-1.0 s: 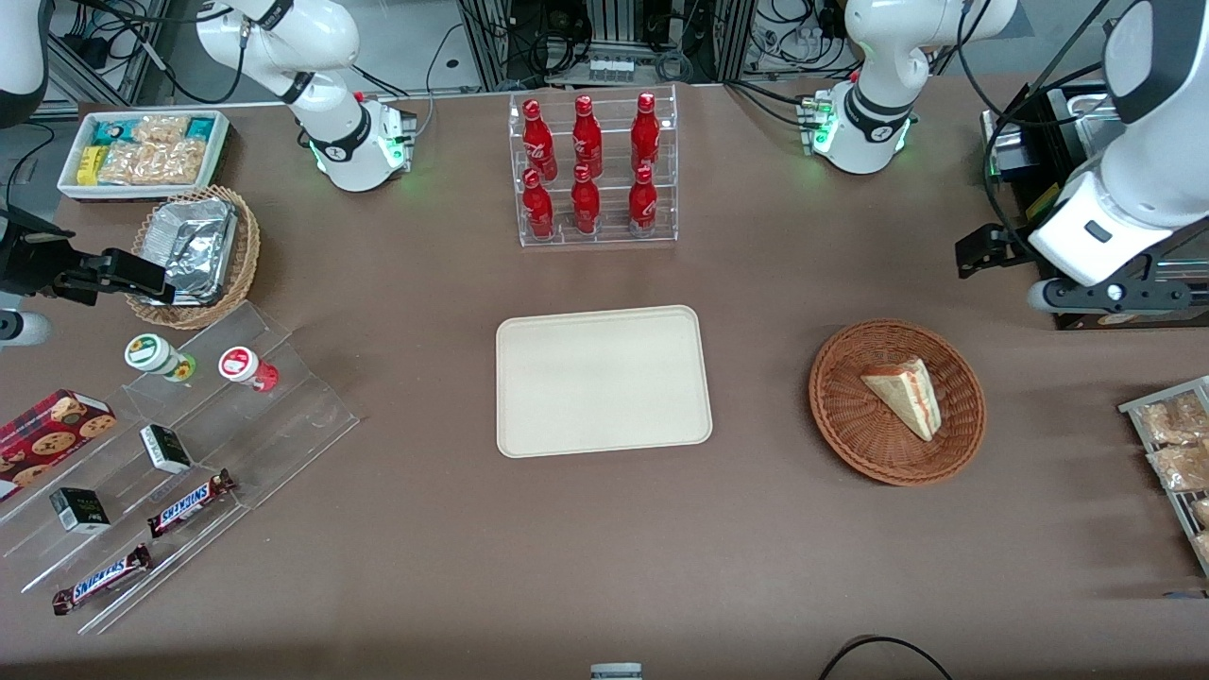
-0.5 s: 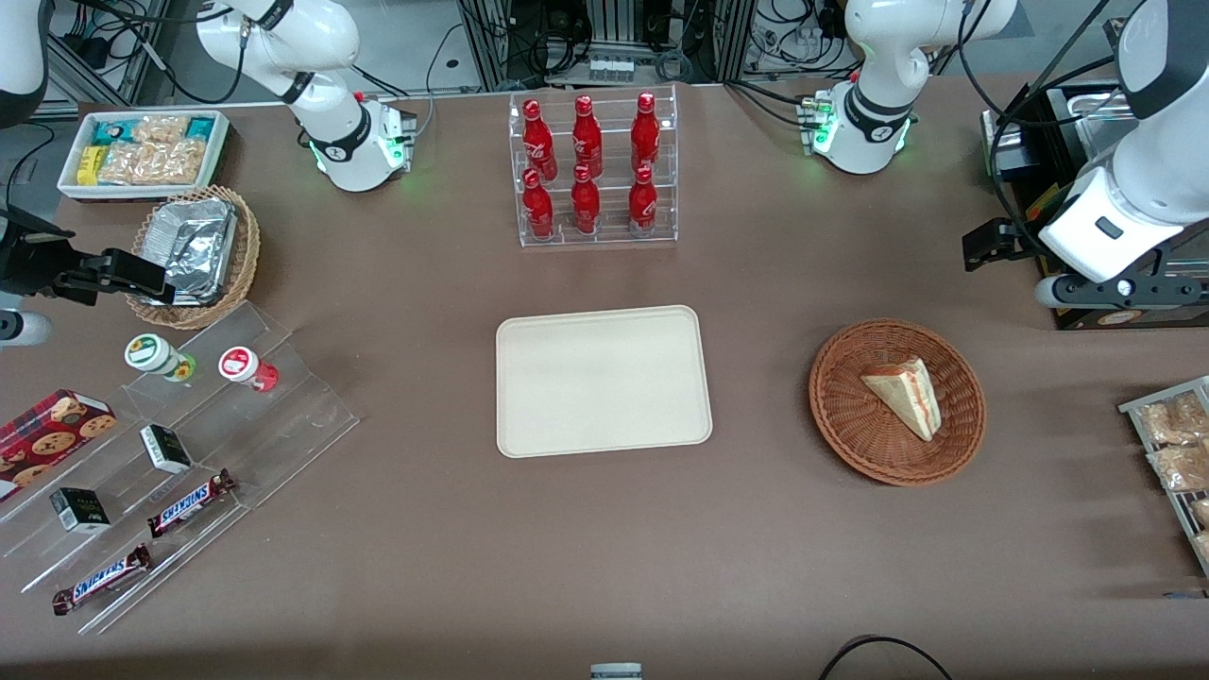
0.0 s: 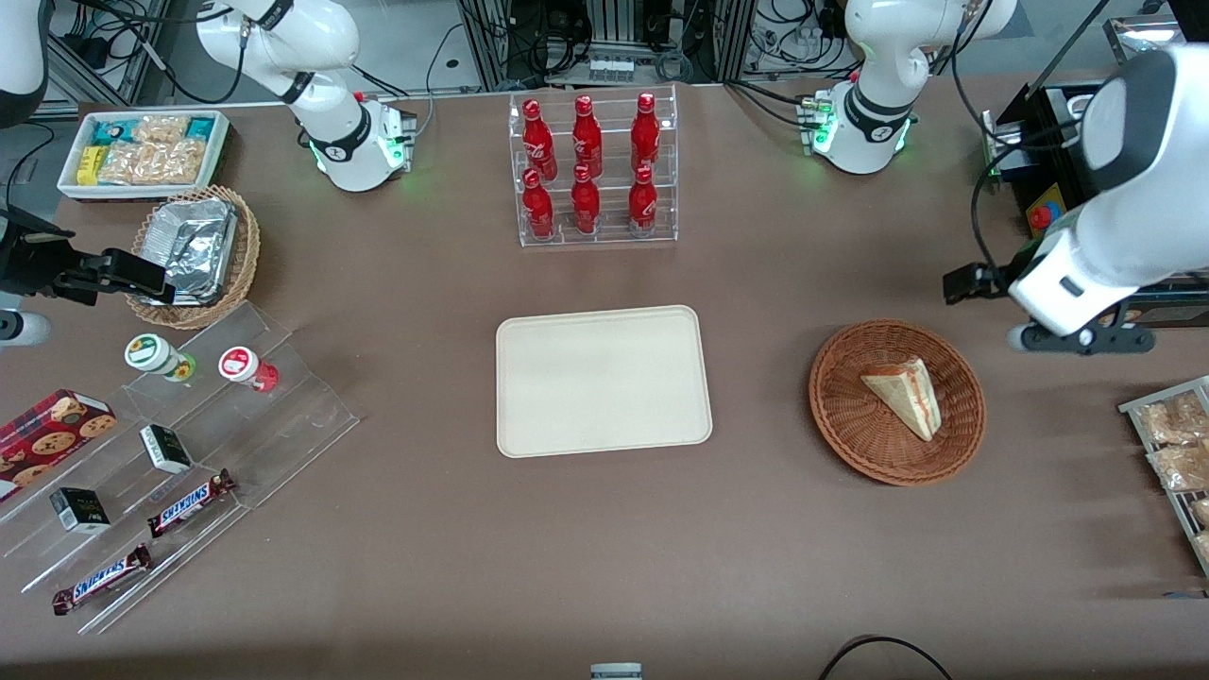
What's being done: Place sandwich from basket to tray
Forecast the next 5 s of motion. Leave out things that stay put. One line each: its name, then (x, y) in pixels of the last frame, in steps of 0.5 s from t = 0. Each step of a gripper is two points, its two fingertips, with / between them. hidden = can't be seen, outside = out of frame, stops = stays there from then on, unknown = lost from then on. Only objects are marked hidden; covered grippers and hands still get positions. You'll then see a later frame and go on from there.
triangular wrapped sandwich: (907, 395) (907, 395) (907, 395) (907, 395) (907, 395) (908, 395) (911, 395) (902, 393) (833, 391) (750, 388) (664, 382)
gripper: (950, 299)/(1020, 299) (923, 338)/(985, 336) (912, 359)/(968, 350) (909, 387)/(954, 360) (900, 390)/(942, 362) (890, 391)/(931, 363) (898, 387)/(924, 369) (906, 377)/(917, 370) (831, 370)/(840, 367) (744, 357)/(752, 355) (657, 354)/(666, 353)

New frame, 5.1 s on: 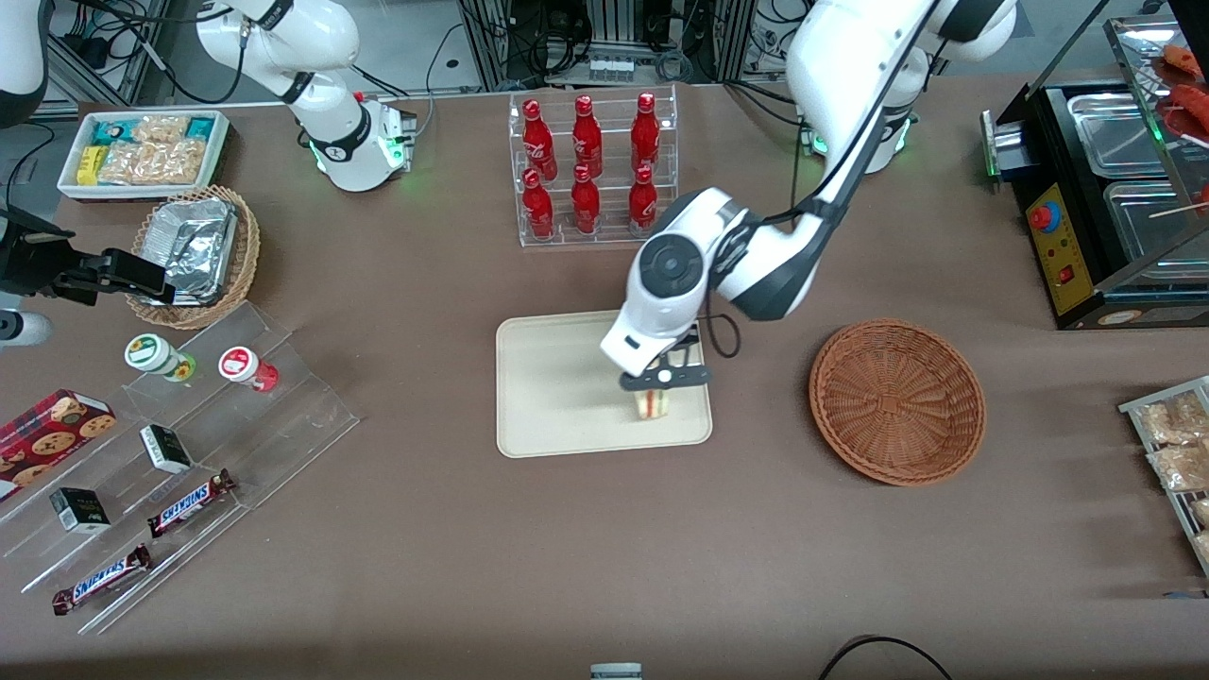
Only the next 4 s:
triangular wrapped sandwich: (652, 382) (613, 378) (603, 376) stops
gripper: (647, 353)/(656, 352) (611, 353)/(619, 353) (601, 352)/(609, 351) (602, 356)/(610, 355) (584, 360)/(619, 355) (579, 354)/(633, 346) (653, 368)/(713, 366) (767, 376)/(830, 378) (865, 363)/(931, 364)

